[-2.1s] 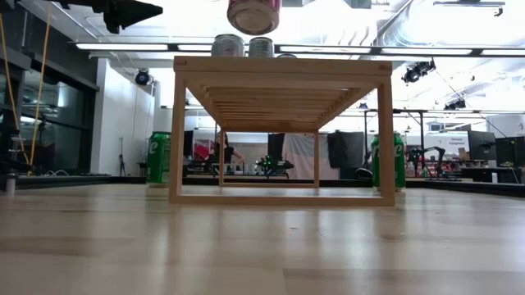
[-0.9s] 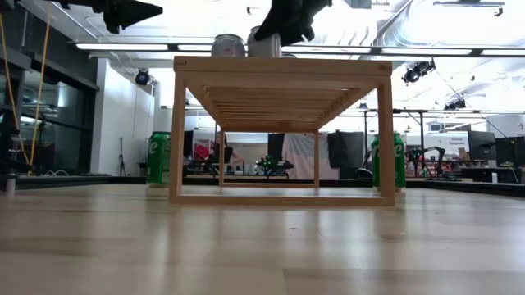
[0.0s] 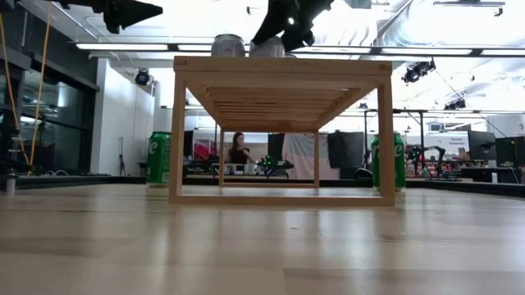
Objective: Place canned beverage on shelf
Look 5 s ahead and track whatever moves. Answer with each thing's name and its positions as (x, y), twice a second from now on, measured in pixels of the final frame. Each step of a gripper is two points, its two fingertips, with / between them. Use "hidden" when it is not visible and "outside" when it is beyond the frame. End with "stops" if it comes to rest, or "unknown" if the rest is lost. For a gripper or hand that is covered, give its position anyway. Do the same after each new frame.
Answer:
robot's left gripper: (164, 10)/outside (164, 10)/outside (162, 23)/(165, 1) (132, 58)/(152, 53) (134, 111)/(156, 110) (152, 124)/(173, 122) (154, 122)/(173, 122) (158, 121)/(180, 119) (153, 127)/(177, 126) (156, 139)/(181, 139) (155, 151)/(180, 151)
robot's right gripper: (255, 44)/(268, 56) (272, 19)/(283, 35) (328, 46)/(336, 54) (350, 66)/(358, 64) (359, 86)/(369, 83) (348, 79)/(359, 78) stops

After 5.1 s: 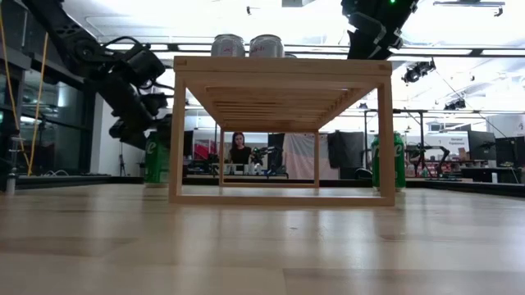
green Sprite can: (159, 159) (150, 123) (143, 52) (174, 31) (200, 28) (210, 37) (213, 42) (215, 45) stops
robot's left gripper: (155, 151)/(179, 152) (152, 124)/(168, 122) (141, 36)/(136, 12) (180, 19)/outside (218, 27)/(212, 16) (225, 35)/(222, 27) (230, 39)/(227, 31) (236, 24)/(236, 16) outside outside (189, 48)/(189, 48)

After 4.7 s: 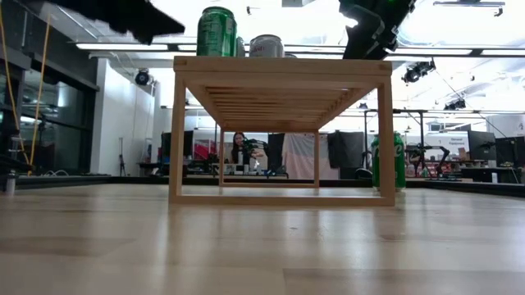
green Sprite can: (388, 161) (388, 161) (388, 161) (388, 161) (388, 161) (388, 161) (388, 161) (388, 161) (389, 161) (388, 161) (372, 161)
robot's left gripper: (186, 29)/(186, 29) (192, 45)/(192, 45) (207, 61)/(207, 61) (217, 61)/(217, 61) (218, 64)/(218, 64) (192, 11)/(192, 11) (185, 2)/(185, 2) (185, 6)/(185, 6) (186, 10)/(186, 10) stops
robot's right gripper: (340, 74)/(352, 78) (341, 74)/(353, 78) (341, 74)/(353, 78) (340, 74)/(352, 77) (340, 74)/(352, 78) (360, 86)/(381, 83) (370, 121)/(399, 118) (370, 136)/(401, 137) (373, 148)/(405, 150) (378, 156)/(406, 156) (360, 156)/(383, 158)

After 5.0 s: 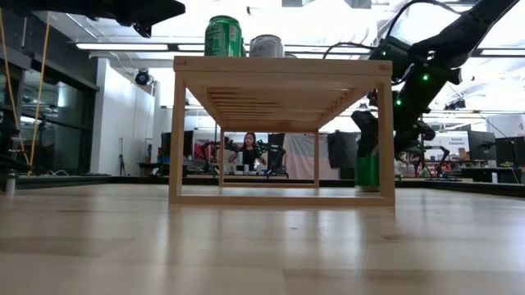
green Sprite can: (372, 161) (377, 161) (383, 160) (387, 159) (389, 160) stops
robot's right gripper: (360, 156)/(383, 158) (355, 157)/(376, 161) (368, 157)/(389, 160) (374, 151)/(395, 156) (383, 156)/(405, 160) (381, 155)/(403, 159) stops

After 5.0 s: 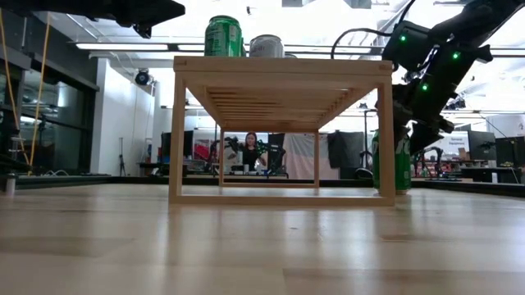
green Sprite can: (391, 162) (391, 162) (382, 161) (378, 160) stops
robot's right gripper: (378, 155)/(401, 158) (375, 150)/(399, 155) (380, 131)/(396, 141) (406, 127)/(401, 143) (413, 140)/(398, 142) (388, 135)/(374, 134) (383, 136)/(367, 138) (373, 131)/(363, 136) (380, 137)/(371, 140) (377, 134)/(368, 138) (377, 133)/(368, 138)

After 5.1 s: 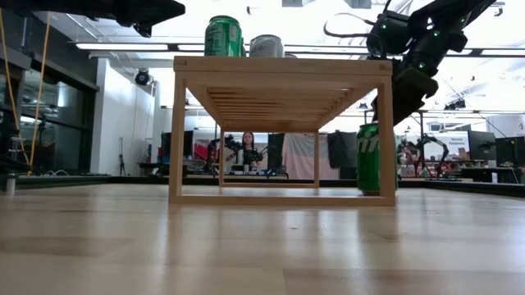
green Sprite can: (377, 160) (384, 135) (376, 72) (336, 42) (290, 39) (270, 45) (265, 49) stops
robot's left gripper: (187, 11)/(187, 11) (186, 11)/(186, 11) (186, 11)/(186, 11) (187, 11)/(187, 11) (186, 11)/(186, 11) (186, 12)/(186, 12) (186, 12)/(186, 12) (186, 12)/(186, 12) (181, 18)/(181, 18) outside (154, 2)/(154, 2)
robot's right gripper: (377, 134)/(368, 138) (387, 124)/(381, 127) (377, 48)/(375, 57) (348, 10)/(346, 24) (282, 3)/(290, 16) (265, 23)/(275, 35) (259, 19)/(271, 37) (259, 9)/(270, 28) (303, 17)/(310, 27) (347, 41)/(356, 45) (315, 41)/(325, 53)

